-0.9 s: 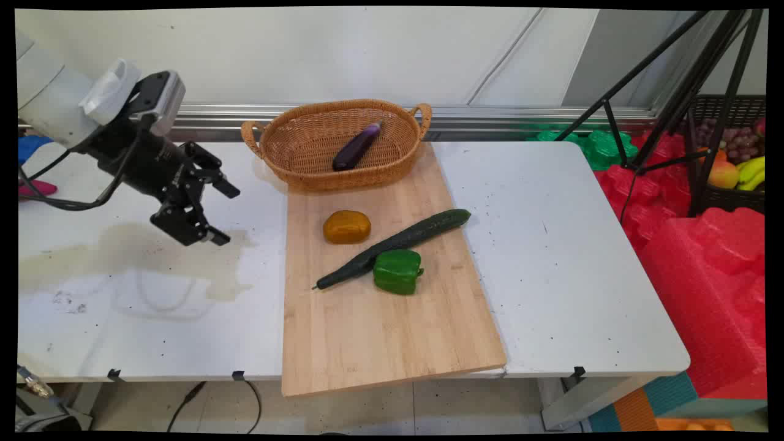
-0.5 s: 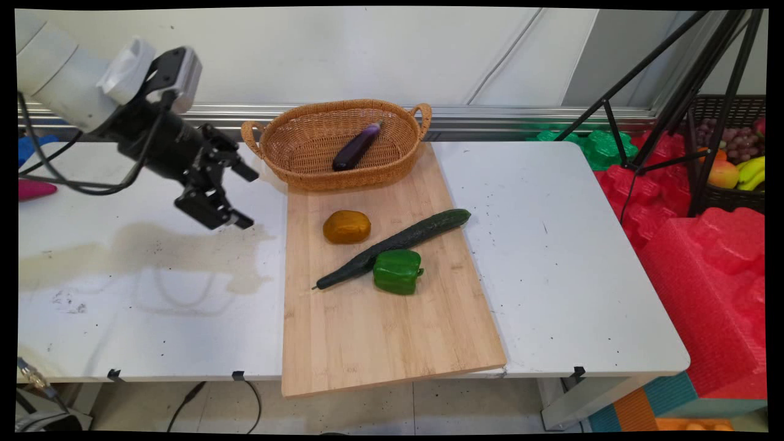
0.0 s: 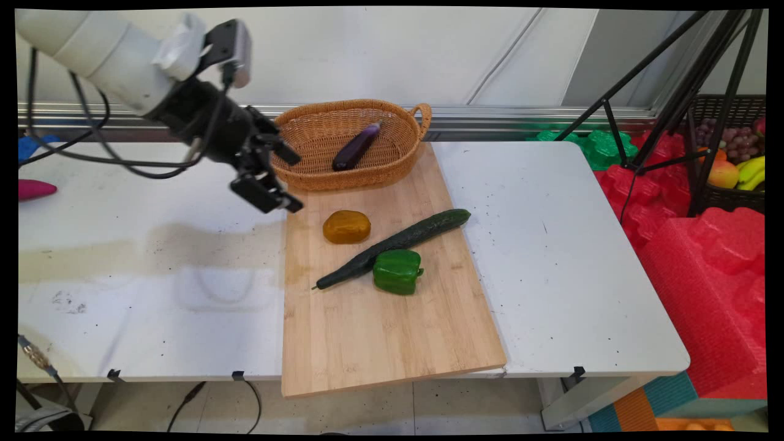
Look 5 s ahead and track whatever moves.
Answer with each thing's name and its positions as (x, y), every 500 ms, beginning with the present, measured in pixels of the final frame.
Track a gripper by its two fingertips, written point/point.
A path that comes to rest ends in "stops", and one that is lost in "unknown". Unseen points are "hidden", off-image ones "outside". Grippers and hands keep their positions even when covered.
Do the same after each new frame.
dark green cucumber: (397, 243) (397, 243) (397, 243) (397, 243) (397, 243) (395, 236) (388, 217) (382, 197) (365, 167) (342, 131) (320, 95)
robot gripper: (300, 207)/(298, 160) (352, 206)/(341, 164) (382, 218)/(369, 180) (411, 232)/(395, 197) (423, 242)/(408, 210) (428, 241)/(414, 212) (423, 217)/(412, 193) (418, 193)/(409, 174) (399, 160)/(391, 144) (373, 124)/(365, 109) (347, 87)/(340, 73)

